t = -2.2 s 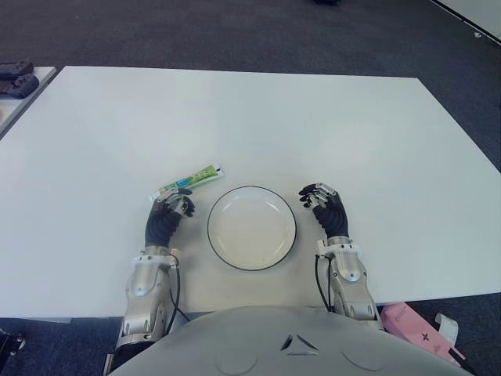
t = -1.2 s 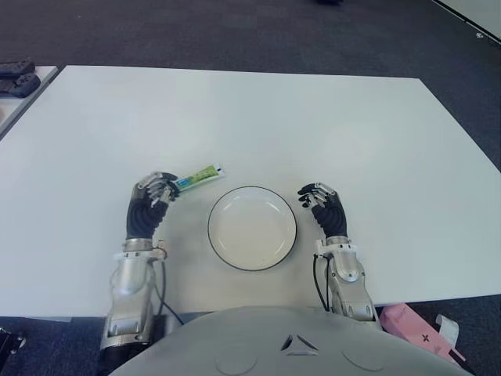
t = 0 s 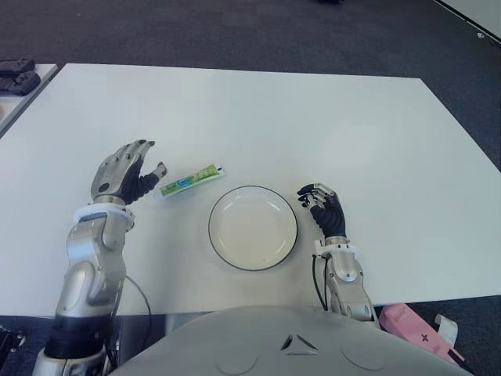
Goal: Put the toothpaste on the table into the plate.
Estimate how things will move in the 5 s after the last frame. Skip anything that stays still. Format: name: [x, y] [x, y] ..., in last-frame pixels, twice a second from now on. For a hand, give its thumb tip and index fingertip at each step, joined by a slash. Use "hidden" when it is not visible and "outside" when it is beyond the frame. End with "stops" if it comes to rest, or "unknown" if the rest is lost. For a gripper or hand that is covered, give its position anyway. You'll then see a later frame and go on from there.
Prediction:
green toothpaste tube: [188, 183] [188, 183] [188, 183] [189, 183] [192, 184] [191, 193] [190, 196] [190, 194] [186, 190] [183, 189] [181, 188]
left robot hand: [162, 164]/[153, 143] [177, 169]/[171, 150] [188, 187]/[184, 168] [192, 196]/[189, 176] [190, 199]/[189, 177] [183, 211]/[185, 188] [183, 214]/[185, 191] [179, 207]/[184, 186] [171, 197]/[178, 182] [169, 196]/[173, 183] [167, 195]/[172, 182]
right robot hand: [308, 197]/[297, 193] [309, 197]/[299, 194] [309, 197]/[299, 194] [310, 198]/[300, 195] [312, 200]/[301, 196] [315, 203]/[304, 200] [315, 203]/[304, 199] [316, 202]/[305, 199] [317, 203]/[306, 200] stops

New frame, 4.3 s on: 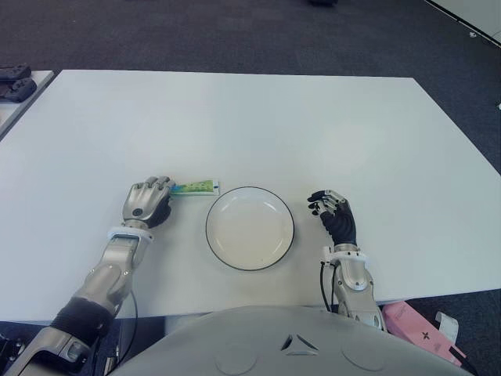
green toothpaste tube: [183, 189] [182, 188] [180, 188] [175, 181] [166, 173] [161, 167] [183, 150] [213, 148] [237, 158] [253, 173] [260, 188]
left robot hand: [169, 196]/[174, 183] [168, 196]/[173, 183] [166, 195]/[172, 182] [162, 189]/[167, 177] [158, 184]/[158, 172] [158, 180]/[153, 168] [182, 164]/[176, 150] [210, 159]/[208, 144] [231, 166]/[233, 152] [242, 178]/[249, 165] [245, 190]/[254, 178]

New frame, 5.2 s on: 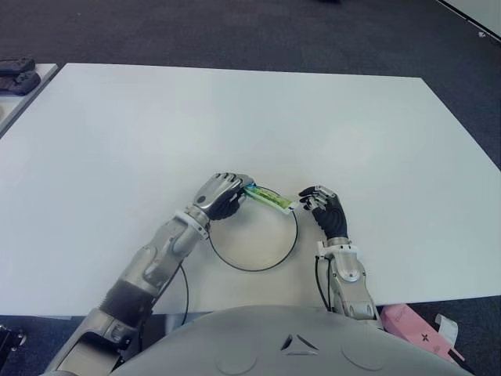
green toothpaste tube: [260, 193] [255, 202] [250, 213] [247, 229] stops
left robot hand: [243, 196]/[254, 183] [236, 203]/[248, 189] [233, 209]/[245, 189] [241, 209]/[248, 167] [239, 209]/[243, 163] [234, 202]/[234, 156] [215, 180]/[207, 140] [204, 172]/[200, 147] [193, 170]/[192, 153] [185, 177]/[186, 163] [178, 183]/[180, 172]

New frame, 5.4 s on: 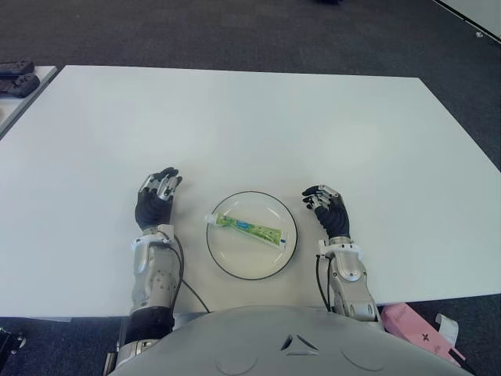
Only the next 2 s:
left robot hand: [177, 179]/[179, 171] [184, 178]/[186, 171] [189, 180]/[195, 173] [191, 182]/[199, 175] [192, 183]/[201, 177]

